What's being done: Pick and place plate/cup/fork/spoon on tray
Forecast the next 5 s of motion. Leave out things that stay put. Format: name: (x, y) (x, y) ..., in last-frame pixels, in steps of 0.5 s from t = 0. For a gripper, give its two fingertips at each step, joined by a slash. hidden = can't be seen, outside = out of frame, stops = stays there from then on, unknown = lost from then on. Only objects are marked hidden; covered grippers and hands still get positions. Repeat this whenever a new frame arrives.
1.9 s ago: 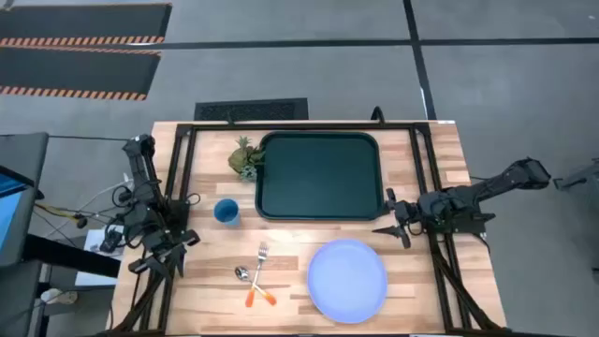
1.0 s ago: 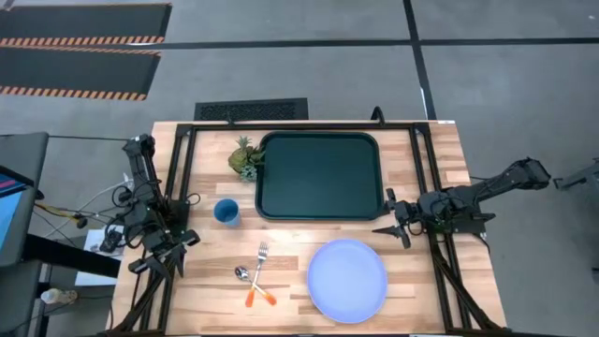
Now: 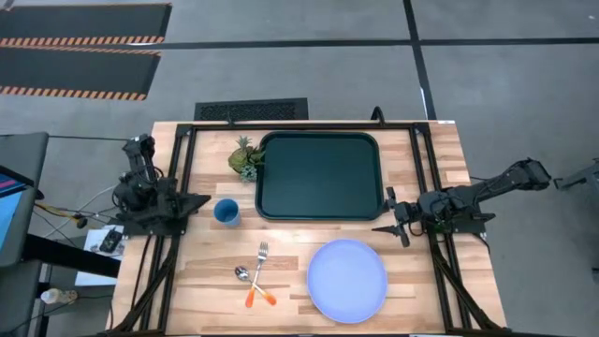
lavender plate: (347, 281) (347, 281) (347, 281) (347, 281) (347, 281) (347, 281) (342, 265) (332, 238) (307, 197) (294, 182) (294, 186)
robot's left gripper: (211, 198)/(208, 198) (211, 191)/(210, 191) (210, 181)/(208, 179) (198, 156)/(196, 155) (196, 154)/(192, 156) (200, 158)/(197, 161) (200, 158)/(197, 161) (203, 162)/(201, 163) stops
robot's right gripper: (371, 230)/(368, 216) (369, 223)/(366, 211) (379, 177)/(374, 173) (369, 184)/(369, 178) (381, 231)/(390, 223) (375, 255)/(386, 243) (373, 258)/(379, 252) (370, 232)/(370, 231) (325, 164)/(325, 164) (319, 170)/(319, 170) (317, 168)/(317, 168)

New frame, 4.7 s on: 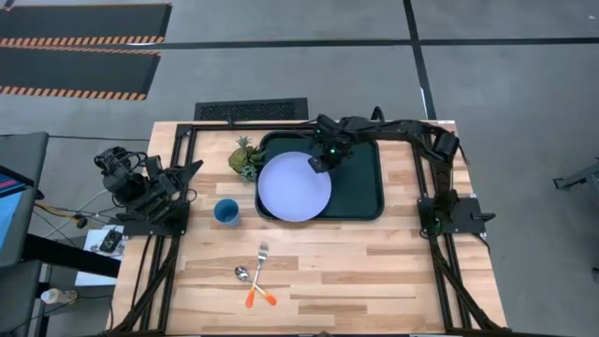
blue cup: (227, 213) (227, 213) (227, 213) (227, 213) (227, 213) (227, 213) (227, 213) (227, 213) (227, 213) (235, 213) (249, 215)
robot's left gripper: (203, 162)/(202, 164) (203, 162)/(202, 164) (203, 162)/(202, 164) (203, 162)/(202, 164) (204, 163)/(203, 167) (213, 180)/(213, 189) (197, 222)/(203, 230) (192, 211)/(195, 213) (203, 216)/(203, 216) (220, 213)/(220, 213) (239, 221)/(239, 221)
robot's right gripper: (319, 172)/(319, 172) (318, 168)/(318, 168) (319, 168)/(320, 167) (316, 167)/(320, 166) (313, 160)/(322, 156) (313, 153)/(320, 147) (313, 161)/(320, 154) (315, 168)/(321, 161) (316, 168)/(321, 162) (315, 175)/(320, 169) (314, 181)/(318, 175)

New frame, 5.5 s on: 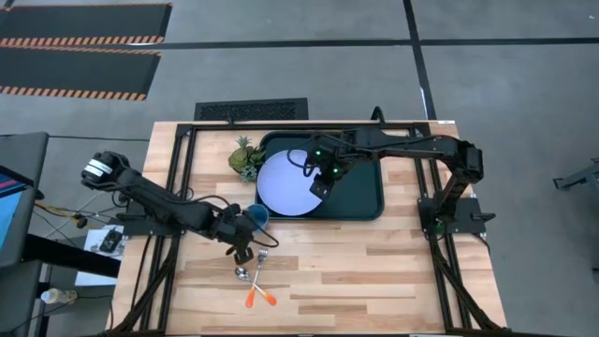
blue cup: (257, 218) (256, 219) (263, 223) (280, 228) (284, 229) (288, 229) (292, 229) (296, 227) (295, 169) (290, 135) (287, 133)
robot's left gripper: (253, 238)/(253, 238) (229, 216)/(229, 216) (250, 216)/(250, 216) (270, 226)/(270, 226) (281, 221)/(281, 221) (260, 205)/(260, 205) (251, 191)/(251, 191) stops
robot's right gripper: (314, 188)/(317, 182) (314, 187)/(317, 181) (313, 189)/(317, 183) (302, 201)/(306, 192) (300, 214)/(304, 201) (293, 220)/(297, 208) (294, 222)/(298, 211) (296, 217)/(296, 216) (294, 150)/(294, 150) (292, 120)/(292, 120) (291, 128)/(291, 128)

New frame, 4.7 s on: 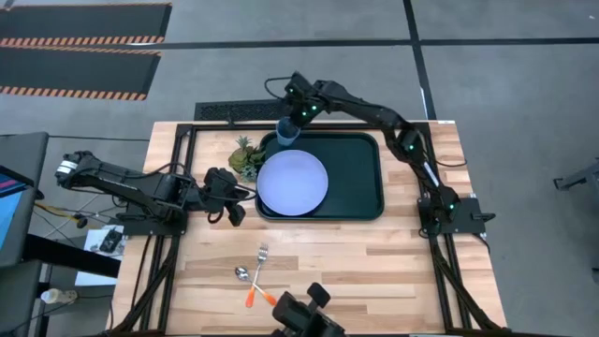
orange-handled fork: (256, 274) (256, 274) (256, 274) (256, 274) (256, 274) (256, 274) (256, 274) (269, 275) (282, 274) (289, 275) (289, 275)
orange-handled spoon: (256, 286) (256, 286) (256, 286) (256, 286) (256, 286) (259, 286) (261, 286) (278, 277) (300, 264) (310, 269) (310, 269)
robot's left gripper: (248, 193)/(248, 193) (248, 193)/(248, 193) (248, 192)/(248, 192) (239, 197)/(242, 201) (228, 245)/(234, 251) (233, 268)/(236, 278) (245, 273)/(245, 274) (268, 264)/(268, 264) (304, 257)/(304, 257) (298, 253)/(298, 253) (239, 266)/(239, 266)
robot's right gripper: (292, 123)/(292, 123) (292, 128)/(292, 128) (290, 130)/(294, 127) (289, 125)/(297, 119) (310, 117)/(318, 109) (326, 140)/(332, 130) (343, 138)/(348, 126) (357, 139)/(362, 127) (359, 166)/(363, 152) (366, 218)/(373, 205) (351, 248)/(359, 237)

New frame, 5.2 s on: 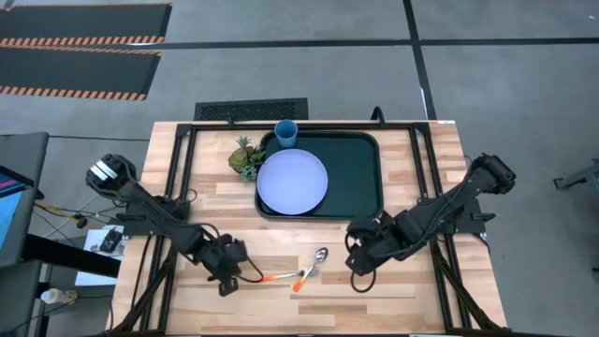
orange-handled fork: (289, 275) (289, 274) (290, 271) (290, 271) (290, 271) (295, 271) (299, 271) (305, 272) (315, 277) (326, 283) (328, 284)
orange-handled spoon: (310, 269) (310, 269) (310, 269) (310, 269) (310, 269) (311, 269) (313, 269) (316, 270) (324, 272) (332, 275) (334, 275)
robot's left gripper: (241, 272)/(241, 272) (261, 281)/(261, 281) (293, 263)/(293, 263) (266, 267)/(266, 267) (260, 268)/(260, 268) (278, 264)/(278, 264) (303, 259)/(303, 259) (273, 257)/(273, 257) (288, 260)/(288, 260) (304, 263)/(304, 263) (308, 271)/(308, 271)
robot's right gripper: (351, 249)/(358, 238) (355, 252)/(362, 240) (358, 258)/(364, 246) (358, 258)/(364, 245) (356, 255)/(363, 242) (356, 256)/(363, 243) (356, 256)/(363, 244) (356, 256)/(362, 244) (356, 258)/(363, 245) (363, 295)/(372, 287) (357, 302)/(367, 297)

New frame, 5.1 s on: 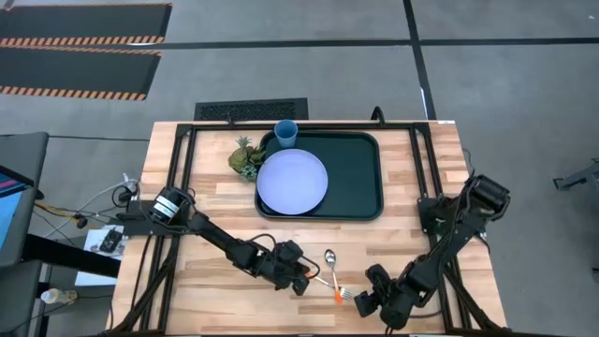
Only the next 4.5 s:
orange-handled fork: (328, 284) (328, 284) (328, 284) (326, 286) (326, 286) (335, 272) (350, 250) (364, 229) (352, 191) (346, 186)
orange-handled spoon: (334, 275) (334, 275) (334, 275) (336, 275) (337, 275) (331, 270) (320, 263) (309, 255) stops
robot's left gripper: (308, 271)/(308, 271) (308, 271)/(308, 271) (308, 271)/(308, 271) (308, 270)/(308, 270) (308, 271)/(308, 271) (305, 277)/(305, 277) (298, 263)/(298, 263) (282, 245)/(282, 245) (268, 224)/(268, 224) (260, 196)/(260, 196)
robot's right gripper: (356, 305)/(366, 301) (346, 302)/(356, 298) (347, 301)/(353, 298) (349, 298)/(353, 296) (347, 294)/(348, 293) (365, 285)/(365, 285) (398, 275)/(398, 275) (396, 225)/(396, 225) (377, 169)/(377, 169) (359, 160)/(359, 160)

